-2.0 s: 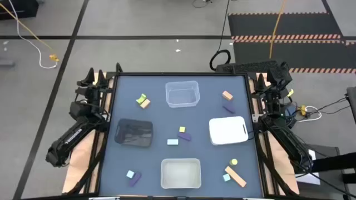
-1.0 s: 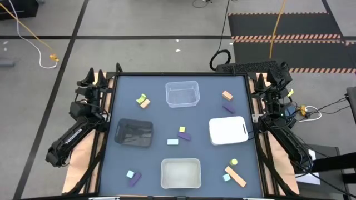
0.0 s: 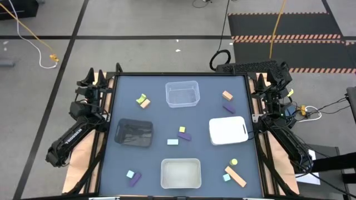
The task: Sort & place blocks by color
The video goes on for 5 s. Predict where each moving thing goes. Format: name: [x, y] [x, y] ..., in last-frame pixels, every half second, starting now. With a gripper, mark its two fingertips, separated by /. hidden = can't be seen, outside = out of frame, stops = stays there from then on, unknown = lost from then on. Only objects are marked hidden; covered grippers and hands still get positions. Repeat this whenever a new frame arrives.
robot's left gripper: [93, 68]/[101, 70] [93, 68]/[101, 70] [93, 68]/[101, 70] [93, 68]/[101, 70] [93, 68]/[101, 70] [94, 68]/[102, 70] [124, 80]/[126, 86] [126, 76]/[129, 82] [141, 76]/[145, 80] [144, 84]/[150, 88] [139, 91]/[146, 95]

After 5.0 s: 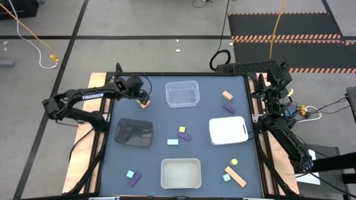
lime green arch block: [141, 99] [141, 99] [143, 97] [150, 90] [156, 82] [163, 84] [166, 94] [166, 115] hidden hidden [135, 134]
robot's left gripper: [139, 91]/[146, 95] [141, 93]/[147, 97] [141, 93]/[147, 97] [144, 90]/[147, 92] [157, 75]/[161, 77] [164, 77]/[167, 81] [168, 87]/[170, 92] [171, 111]/[172, 115] [150, 130]/[152, 133] [136, 129]/[142, 133] [140, 128]/[147, 133]
robot's right gripper: [260, 73]/[268, 68] [260, 73]/[268, 68] [260, 73]/[268, 68] [260, 73]/[268, 68] [260, 73]/[267, 68] [260, 73]/[267, 68] [260, 73]/[267, 68] [262, 71]/[267, 68] [248, 84]/[250, 76] [243, 87]/[243, 80] [241, 84]/[242, 78]

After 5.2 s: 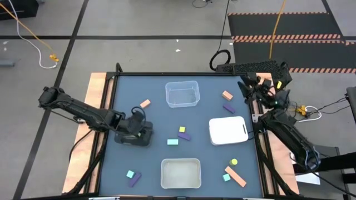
short orange block: [228, 96] [228, 96] [227, 95] [225, 95] [222, 96] [222, 96] [219, 88] [211, 84] [205, 91] [204, 102] [210, 114]
robot's left gripper: [148, 128]/[154, 133] [162, 121]/[165, 127] [162, 116]/[166, 121] [162, 114]/[166, 119] [162, 114]/[166, 119] [163, 114]/[166, 120] [163, 113]/[166, 120] [162, 104]/[166, 111] stops
robot's right gripper: [238, 80]/[240, 75] [229, 79]/[235, 76] [227, 91]/[234, 89] [225, 95]/[231, 92] [219, 96]/[225, 92] [220, 99]/[226, 96] [219, 93]/[222, 92] [209, 80]/[210, 77] [205, 94]/[205, 91] [201, 110]/[200, 107] [213, 117]/[214, 115]

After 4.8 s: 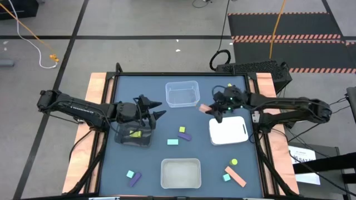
short orange block: [206, 109] [217, 121] [226, 132] [224, 137] stops
short orange block: hidden hidden hidden hidden hidden [147, 103] [148, 103] [149, 103] [149, 103] [150, 103] [156, 95]
robot's left gripper: [162, 103]/[166, 111] [162, 103]/[166, 111] [162, 104]/[166, 112] [155, 99]/[161, 105] [140, 97]/[147, 101] [141, 99]/[147, 103] [142, 99]/[149, 104] [145, 98]/[151, 103] [146, 100]/[152, 105] [146, 102]/[151, 107] [154, 96]/[157, 98]
robot's right gripper: [206, 113]/[207, 110] [221, 125]/[222, 123] [228, 135]/[231, 131] [224, 135]/[228, 130] [218, 134]/[219, 128] [218, 134]/[219, 128] [217, 134]/[219, 127] [216, 133]/[217, 127] [216, 133]/[217, 127] [216, 133]/[217, 127] [215, 131]/[216, 124]

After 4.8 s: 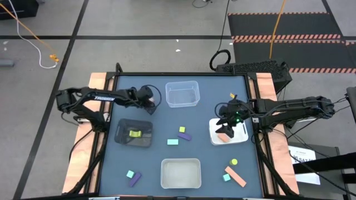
short orange block: [150, 101] [164, 87] [171, 101] [177, 112] [179, 115] [179, 115] [183, 116] [205, 123] [217, 127] hidden [215, 137]
robot's left gripper: [148, 101]/[151, 103] [164, 87]/[166, 90] [169, 95]/[170, 100] [178, 112]/[178, 117] [179, 114]/[179, 119] [179, 114]/[179, 120] [179, 112]/[179, 120] [175, 119]/[177, 129] [172, 129]/[173, 136] [174, 124]/[174, 133] [179, 125]/[178, 134]
robot's right gripper: [216, 132]/[216, 125] [210, 125]/[211, 117] [202, 115]/[203, 105] [189, 117]/[189, 107] [184, 120]/[182, 109] [178, 120]/[177, 111] [178, 117]/[178, 112] [200, 117]/[200, 113] [218, 131]/[219, 128] [219, 136]/[222, 129] [217, 137]/[222, 128]

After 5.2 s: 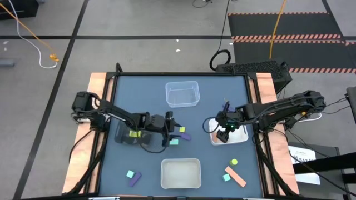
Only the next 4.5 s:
purple rectangular block: [184, 136] [184, 136] [183, 136] [186, 130] [189, 116] [186, 104] [183, 92] [179, 91] [178, 94] [178, 96]
robot's left gripper: [182, 127]/[182, 136] [187, 132]/[184, 140] [186, 135]/[184, 141] [191, 132]/[190, 135] [190, 105]/[190, 110] [184, 90]/[187, 95] [181, 85]/[183, 88] [177, 83]/[181, 87] [177, 82]/[183, 87] [174, 84]/[179, 91]
robot's right gripper: [217, 137]/[222, 129] [216, 137]/[220, 128] [214, 136]/[218, 127] [214, 136]/[218, 126] [206, 128]/[209, 117] [195, 121]/[197, 110] [198, 115]/[200, 105] [198, 112]/[201, 102] [205, 103]/[212, 96] [221, 100]/[229, 95]

